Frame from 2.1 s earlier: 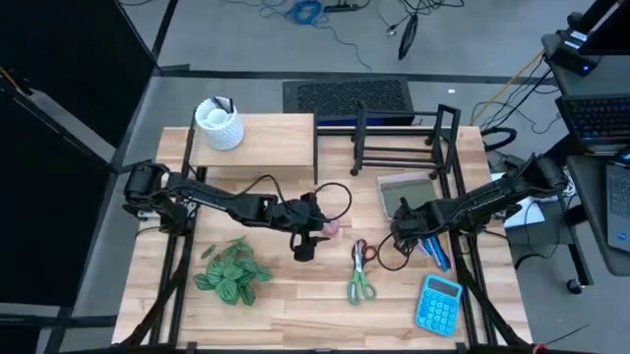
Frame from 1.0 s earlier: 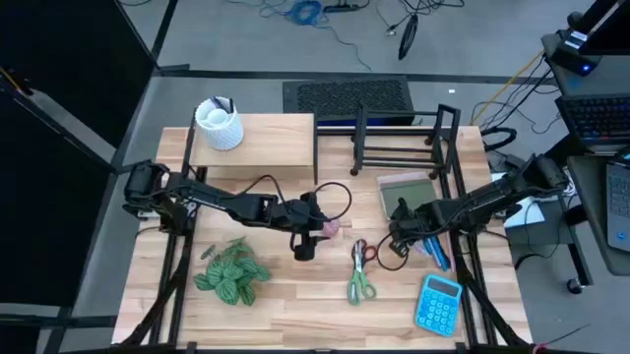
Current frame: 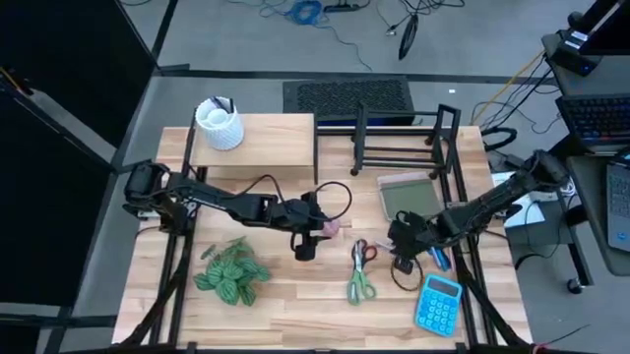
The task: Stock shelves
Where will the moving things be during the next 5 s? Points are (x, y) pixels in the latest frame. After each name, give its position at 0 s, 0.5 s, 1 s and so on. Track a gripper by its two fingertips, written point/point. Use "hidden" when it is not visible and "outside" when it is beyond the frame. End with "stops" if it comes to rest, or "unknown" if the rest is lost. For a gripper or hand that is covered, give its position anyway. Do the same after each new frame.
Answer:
lavender pen: (395, 250) (394, 247) (393, 245) (390, 246) (387, 251) (385, 258) stops
left gripper: (332, 238)/(332, 220) (332, 237)/(332, 220) (332, 237)/(333, 219) (332, 236)/(333, 218) (334, 235)/(335, 218) (341, 232)/(341, 214) (356, 234)/(356, 218) (368, 240)/(369, 224) (373, 248)/(376, 233) (372, 254)/(376, 240) (373, 256)/(377, 241)
right gripper: (391, 250)/(393, 245) (391, 249)/(392, 242) (390, 248)/(391, 241) (386, 248)/(387, 243) (384, 253)/(385, 249) (389, 261)/(390, 257) (394, 268)/(393, 259) (392, 264)/(392, 256) (389, 249)/(390, 244) (387, 236)/(388, 232) (387, 237)/(388, 233)

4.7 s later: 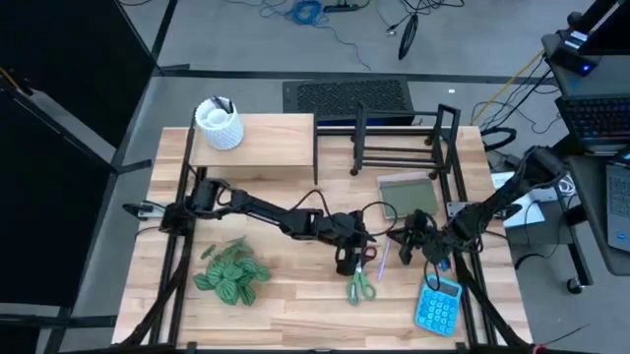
left gripper: (373, 256)/(377, 241) (373, 256)/(377, 241) (372, 259)/(377, 245) (384, 260)/(384, 245) (385, 263)/(385, 247) (381, 263)/(381, 249) (376, 261)/(376, 249) (372, 258)/(374, 248) (368, 256)/(372, 244) stops
right gripper: (386, 235)/(387, 231) (388, 238)/(389, 234) (387, 238)/(388, 234) (387, 239)/(388, 235) (386, 240)/(387, 236) (386, 240)/(387, 236) (386, 241)/(387, 237) (385, 243)/(386, 239) (379, 252)/(381, 243) (374, 255)/(378, 244) (371, 253)/(376, 243)

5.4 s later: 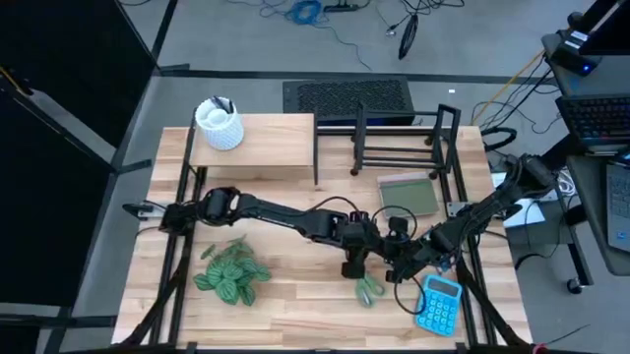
lavender pen: hidden hidden hidden hidden (357, 229) (339, 208) (335, 202) (334, 199) (331, 189) hidden (228, 106)
left gripper: (367, 255)/(371, 243) (366, 255)/(371, 243) (366, 254)/(371, 242) (365, 249)/(370, 235) (348, 221)/(351, 205) (325, 195)/(323, 182) (328, 194)/(325, 182) (337, 199)/(336, 188) (335, 188)/(334, 182) (269, 129)/(267, 125) (236, 108)/(233, 105)
right gripper: (371, 252)/(375, 242) (369, 250)/(373, 243) (369, 249)/(372, 244) (369, 247)/(372, 243) (360, 234)/(364, 230) (341, 214)/(346, 210) (335, 209)/(339, 205) (332, 209)/(335, 204) (333, 205)/(335, 195) (346, 202)/(350, 190) (345, 206)/(349, 195)

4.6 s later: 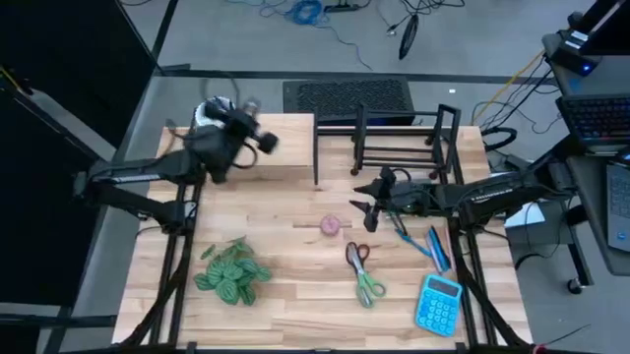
left gripper: (253, 115)/(250, 111) (232, 107)/(229, 104) (228, 103)/(225, 99) (233, 108)/(227, 100) (231, 92)/(218, 85) (253, 109)/(242, 97) (272, 128)/(265, 115) (284, 139)/(278, 126) (287, 142)/(281, 128) stops
right gripper: (349, 202)/(353, 189) (344, 206)/(348, 196) (342, 207)/(347, 198) (341, 211)/(346, 201) (343, 217)/(345, 206) (373, 232)/(375, 221) (389, 239)/(392, 228) (397, 240)/(400, 230) (403, 242)/(407, 233) (407, 245)/(412, 235) (407, 245)/(412, 235)

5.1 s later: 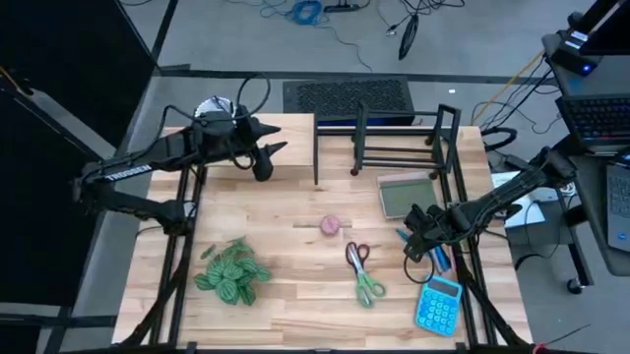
blue pen: (414, 243) (414, 243) (414, 243) (414, 244) (413, 244) (411, 245) (407, 248) (393, 238) (376, 216) (366, 200) (363, 200)
left gripper: (288, 143)/(282, 129) (291, 148)/(286, 135) (305, 168)/(301, 154) (322, 191)/(320, 178) (331, 202)/(329, 189) (332, 204)/(330, 190) (332, 203)/(330, 189) (338, 203)/(336, 189) (346, 203)/(345, 190) (354, 202)/(353, 188) (358, 200)/(359, 187)
right gripper: (407, 245)/(412, 235) (407, 245)/(412, 236) (407, 246)/(412, 238) (407, 245)/(412, 239) (407, 244)/(411, 239) (405, 245)/(409, 240) (400, 247)/(404, 242) (387, 238)/(390, 233) (370, 215)/(374, 210) (358, 198)/(361, 193) (356, 199)/(359, 194)

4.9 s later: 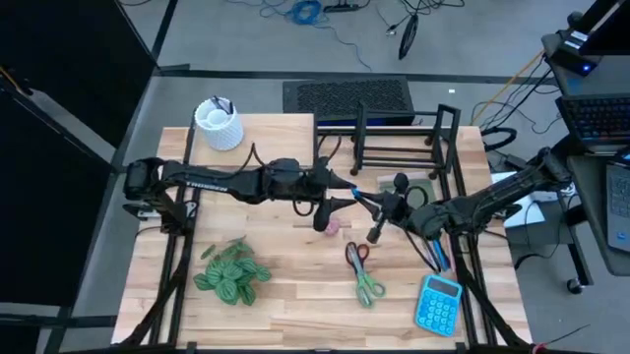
blue pen: (364, 200) (361, 200) (360, 198) (355, 188) (342, 175) (313, 153) (284, 139) (253, 120) (225, 111) (218, 113) (220, 116)
left gripper: (357, 202)/(357, 187) (360, 197)/(362, 186) (361, 193)/(362, 188) (359, 185)/(359, 180) (350, 171)/(349, 167) (322, 150)/(320, 146) (291, 134)/(288, 130) (259, 115)/(255, 111) (229, 108)/(225, 104) (222, 112)/(217, 107) (229, 121)/(220, 112)
right gripper: (356, 199)/(359, 194) (354, 199)/(357, 194) (352, 198)/(359, 191) (361, 202)/(368, 184) (373, 211)/(380, 193) (375, 223)/(384, 207) (376, 226)/(385, 213) (375, 227)/(384, 215) (374, 228)/(383, 216) stops

